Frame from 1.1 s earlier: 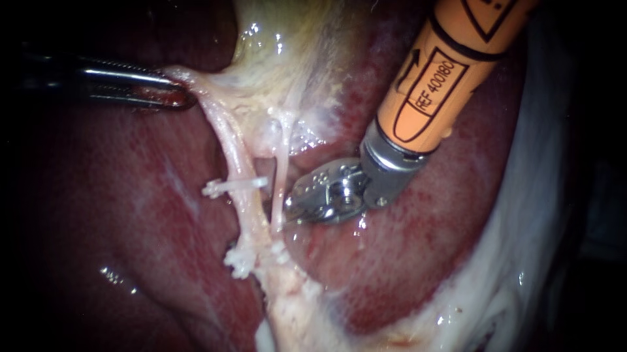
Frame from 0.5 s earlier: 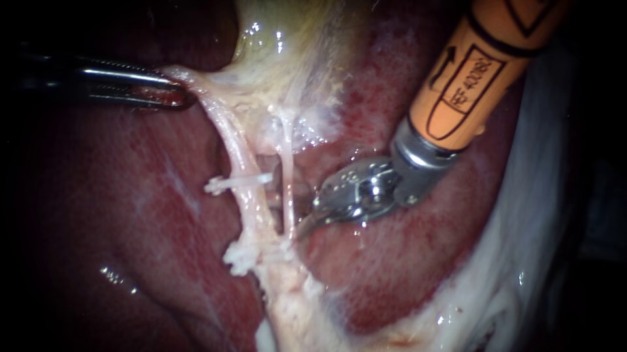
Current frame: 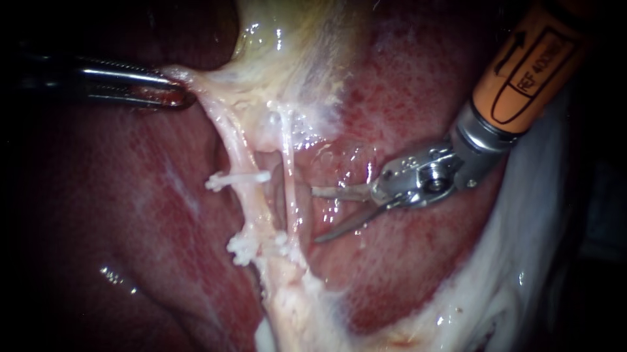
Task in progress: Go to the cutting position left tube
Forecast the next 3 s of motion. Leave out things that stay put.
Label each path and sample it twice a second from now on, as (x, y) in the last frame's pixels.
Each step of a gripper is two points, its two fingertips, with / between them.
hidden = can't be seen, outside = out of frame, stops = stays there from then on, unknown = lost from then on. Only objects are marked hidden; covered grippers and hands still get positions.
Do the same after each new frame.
right gripper: (311, 191)/(315, 242) (308, 192)/(311, 242) (283, 200)/(285, 246) (271, 202)/(271, 244) (247, 204)/(246, 245) (211, 202)/(213, 242) (199, 198)/(201, 237)

